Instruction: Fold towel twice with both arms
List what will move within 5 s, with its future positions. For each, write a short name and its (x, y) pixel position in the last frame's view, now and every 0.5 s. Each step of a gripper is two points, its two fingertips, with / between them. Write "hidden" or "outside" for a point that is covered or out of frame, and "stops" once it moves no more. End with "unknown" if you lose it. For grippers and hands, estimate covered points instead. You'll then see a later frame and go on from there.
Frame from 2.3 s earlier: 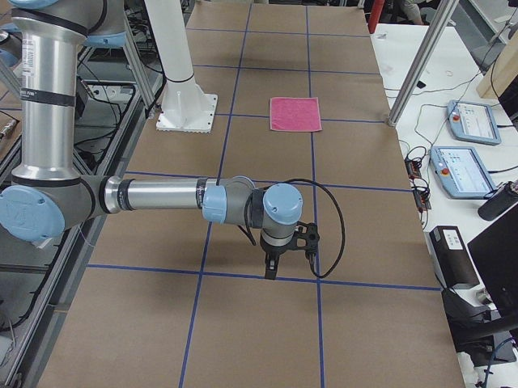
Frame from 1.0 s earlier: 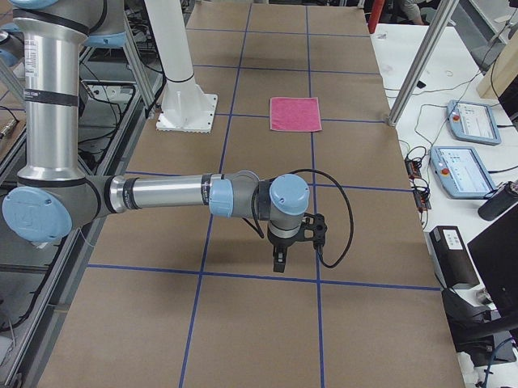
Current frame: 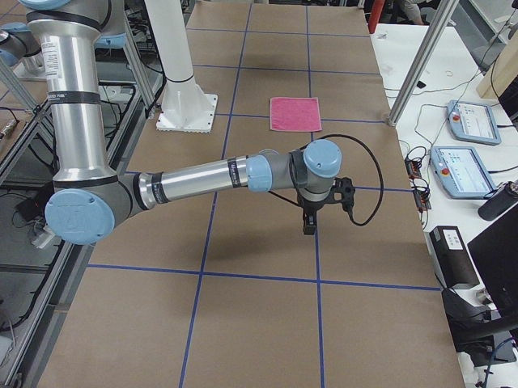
robot's left gripper: outside/(307, 5) (303, 24)/(306, 27) (298, 46)/(304, 48) (283, 65)/(289, 67) (274, 82)/(279, 85) (275, 91)/(280, 95) (272, 95)/(277, 99) (272, 96)/(277, 100) stops
robot's right gripper: (307, 200)/(308, 227) (322, 165)/(318, 188) (320, 154)/(316, 176) (312, 135)/(307, 157) (303, 126)/(299, 147) (300, 123)/(296, 144) stops

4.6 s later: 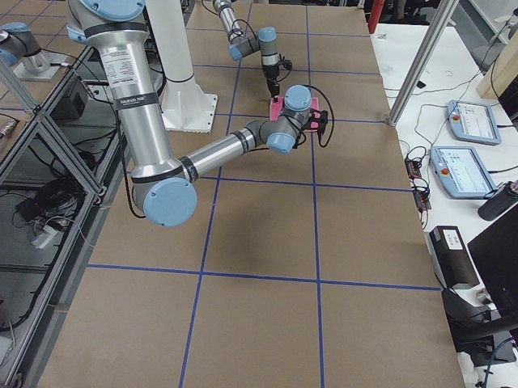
robot's right gripper: (300, 122)/(296, 143) (300, 122)/(296, 143) (296, 117)/(293, 138) (289, 110)/(286, 129) (287, 106)/(284, 124) (281, 110)/(278, 127) (281, 112)/(278, 129) (280, 115)/(277, 128) stops

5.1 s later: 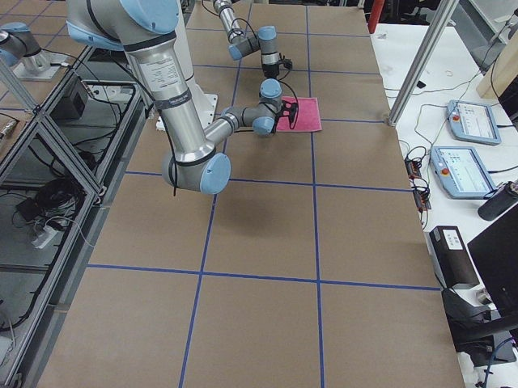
pink and grey towel: (295, 114) (295, 114) (295, 114) (295, 114) (296, 113) (297, 112) (299, 112) (301, 112) (303, 112) (306, 112) (308, 112)
robot's left gripper: (275, 101)/(275, 101) (275, 101)/(275, 101) (275, 101)/(275, 101) (275, 100)/(275, 101) (275, 99)/(275, 100) (277, 96)/(277, 96) (279, 95)/(279, 95) (286, 91)/(286, 91) (290, 91)/(290, 91) (293, 91)/(293, 91) (297, 91)/(297, 91)
robot's right gripper: (278, 118)/(275, 130) (277, 119)/(274, 130) (277, 120)/(274, 130) (276, 125)/(276, 125) (276, 123)/(276, 123) (277, 118)/(277, 118) (283, 114)/(283, 114) (286, 112)/(286, 112) (293, 112)/(292, 113) (300, 112)/(300, 112) (306, 113)/(306, 113)

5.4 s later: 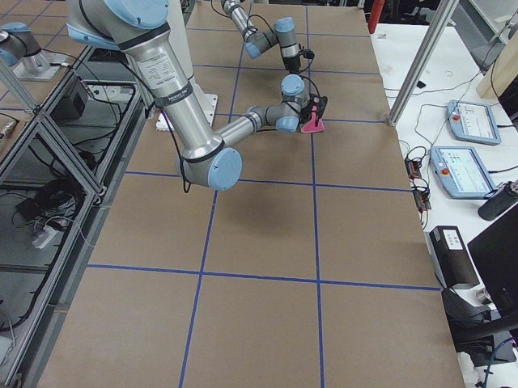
robot's left gripper: (299, 93)/(299, 93) (303, 91)/(303, 91) (306, 93)/(306, 93) (307, 95)/(307, 95) stops

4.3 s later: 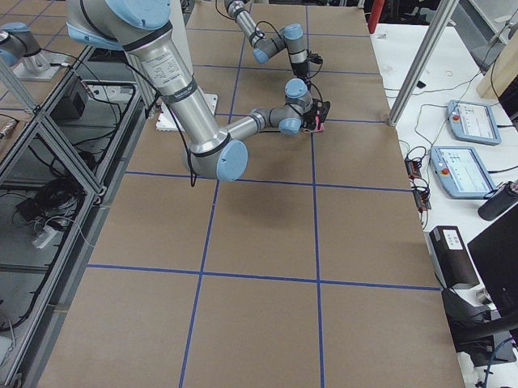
robot's left gripper: (306, 97)/(306, 97) (305, 96)/(308, 98) (304, 91)/(312, 94) (307, 89)/(315, 92) (309, 86)/(317, 89) (310, 84)/(319, 87) stops
robot's right gripper: (314, 122)/(314, 122) (315, 118)/(314, 123) (318, 109)/(312, 126) (319, 108)/(312, 125) (315, 112)/(309, 128) (310, 119)/(303, 134) (309, 119)/(303, 133) (309, 121)/(304, 132) (310, 122)/(305, 133) (311, 122)/(307, 130) (311, 125)/(310, 127)

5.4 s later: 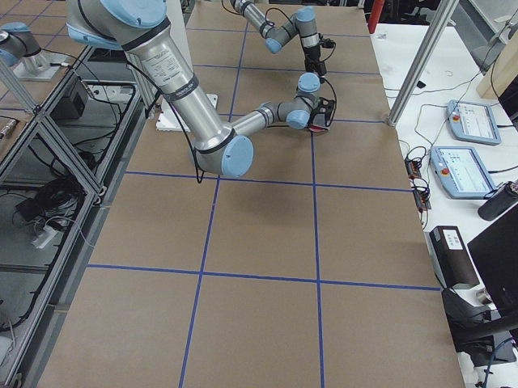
pink and grey towel: (316, 116) (308, 120) (297, 123) (286, 125) (269, 120) (262, 117) stops
robot's left gripper: (313, 80)/(322, 82) (314, 79)/(323, 81) (314, 78)/(323, 81) (315, 78)/(324, 80) (316, 76)/(325, 79) (316, 76)/(325, 78) (313, 76)/(321, 78) (296, 87)/(301, 90) (287, 96)/(286, 101) (285, 102)/(284, 107) (284, 106)/(283, 111)
robot's right gripper: (311, 123)/(310, 123) (303, 123)/(303, 123) (296, 123)/(296, 123) (274, 116)/(274, 117) (251, 103)/(251, 103) (249, 97)/(246, 103) (267, 90)/(260, 107) (293, 97)/(287, 116) (304, 105)/(299, 124) (308, 108)/(302, 127) (309, 111)/(303, 130)

